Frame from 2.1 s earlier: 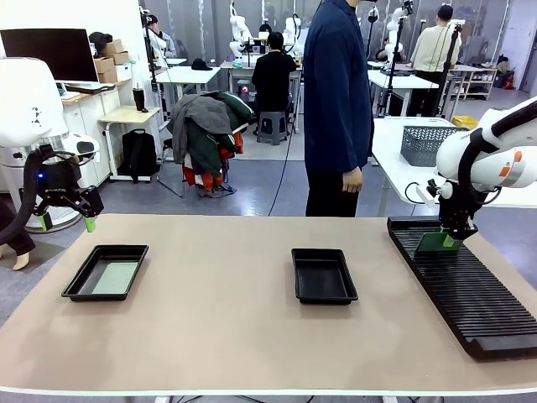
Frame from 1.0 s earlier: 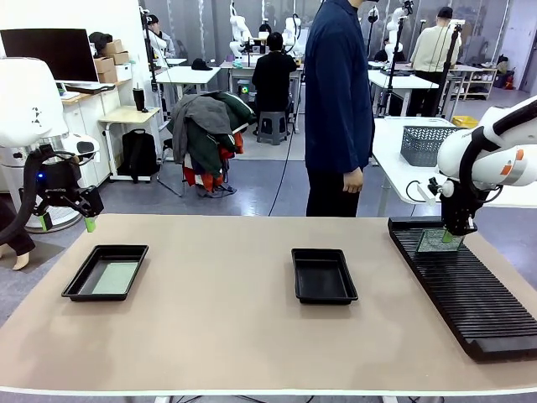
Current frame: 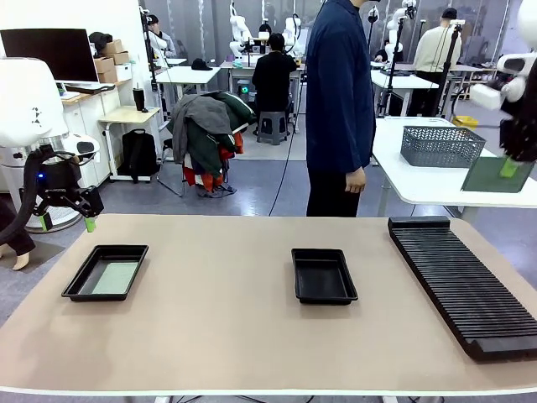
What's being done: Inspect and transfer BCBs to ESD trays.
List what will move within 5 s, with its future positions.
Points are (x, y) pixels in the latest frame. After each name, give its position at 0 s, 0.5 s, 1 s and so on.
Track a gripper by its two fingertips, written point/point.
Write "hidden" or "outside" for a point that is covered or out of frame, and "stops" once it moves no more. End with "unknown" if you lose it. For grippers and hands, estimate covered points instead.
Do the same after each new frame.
green circuit board: (498, 175) (503, 160) (509, 146) (512, 134) (503, 134) (464, 157) (422, 184) (375, 216) (338, 242) (324, 257) (320, 265)
robot's right gripper: (501, 177)/(502, 177) (523, 139)/(524, 140) (524, 135)/(525, 136) (524, 135)/(525, 136) (514, 136)/(515, 137) (474, 150)/(473, 150) (418, 191)/(417, 190) (367, 221)/(366, 220) (338, 244)/(337, 243) (325, 259)/(325, 258) (321, 266)/(321, 265)

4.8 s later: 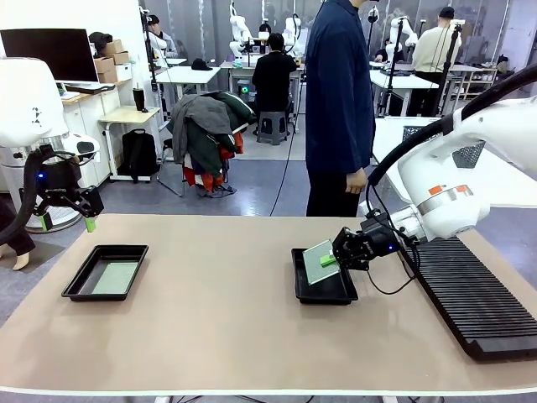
green circuit board: (321, 262) (318, 269) (317, 271) (317, 272) (317, 273) (318, 275) (320, 279) stops
robot's right gripper: (323, 263)/(322, 262) (318, 270)/(317, 269) (314, 272)/(313, 271) (316, 272)/(315, 271) (319, 276)/(316, 274) (325, 276)/(316, 269) (334, 276)/(317, 268) (359, 268)/(326, 259) (373, 260)/(336, 254) (383, 258)/(345, 254) (382, 259)/(345, 254)

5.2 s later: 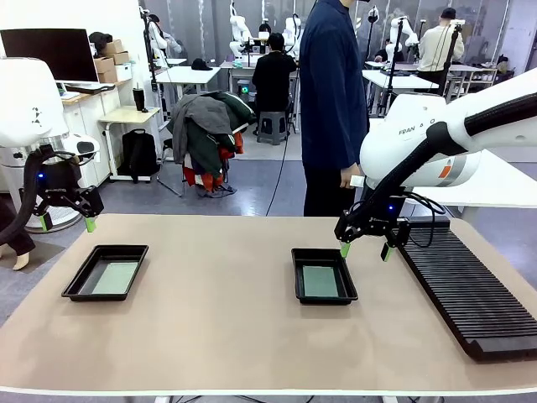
robot's left gripper: (89, 231)/(50, 229) (89, 231)/(50, 229) (89, 231)/(50, 229) (89, 231)/(50, 229) (106, 227)/(68, 224) (157, 229)/(117, 227) (220, 236)/(180, 236) (274, 246)/(235, 248) (304, 260)/(267, 260) (313, 268)/(278, 269) (312, 272)/(279, 273)
robot's right gripper: (382, 259)/(345, 254) (382, 259)/(345, 254) (382, 259)/(345, 254) (382, 259)/(345, 254) (389, 253)/(351, 247) (416, 248)/(383, 231) (440, 252)/(412, 233) (448, 252)/(422, 234) stops

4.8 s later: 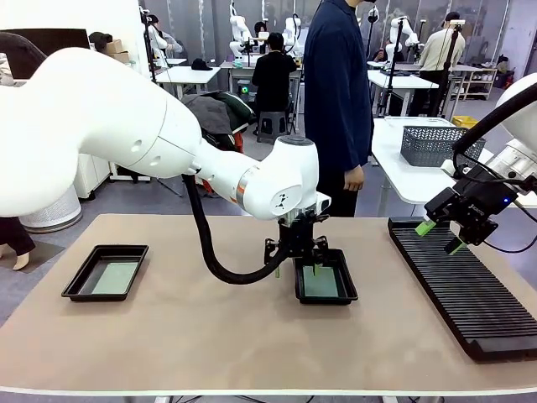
green circuit board: (320, 282) (320, 282) (320, 282) (319, 282) (318, 282) (317, 282) (318, 280) (315, 276) (310, 275) (290, 269) (263, 264)
black ESD tray: (324, 276) (324, 276) (324, 276) (323, 276) (322, 276) (321, 276) (321, 275) (314, 271) (307, 269) (287, 263) (260, 258)
robot's left gripper: (313, 270)/(278, 271) (308, 273)/(280, 273) (302, 274)/(284, 274) (298, 273)/(291, 273) (295, 273)/(294, 273) (294, 273)/(293, 273) (295, 272)/(293, 272) (290, 261)/(289, 261) (282, 263)/(281, 263) (267, 261)/(266, 261) (238, 256)/(237, 256)

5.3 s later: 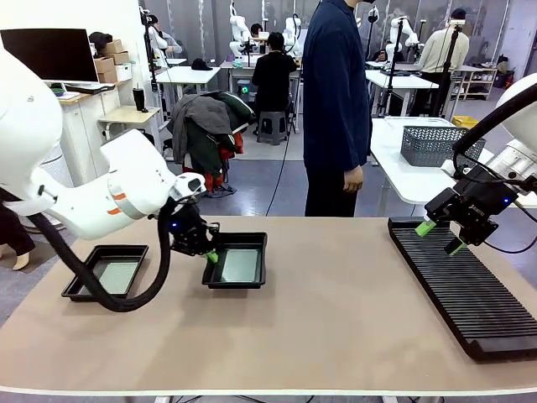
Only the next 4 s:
green circuit board: (240, 266) (211, 269) (194, 274) (187, 277) (181, 280) stops
black ESD tray: (237, 260) (208, 264) (191, 268) (184, 272) (178, 274) stops
robot's left gripper: (213, 258)/(212, 259) (186, 262)/(185, 262) (168, 267)/(167, 267) (157, 269)/(156, 269) (154, 274)/(153, 274) (155, 271)/(153, 272) (160, 267)/(146, 270) (167, 257)/(138, 260) (160, 246)/(122, 247)

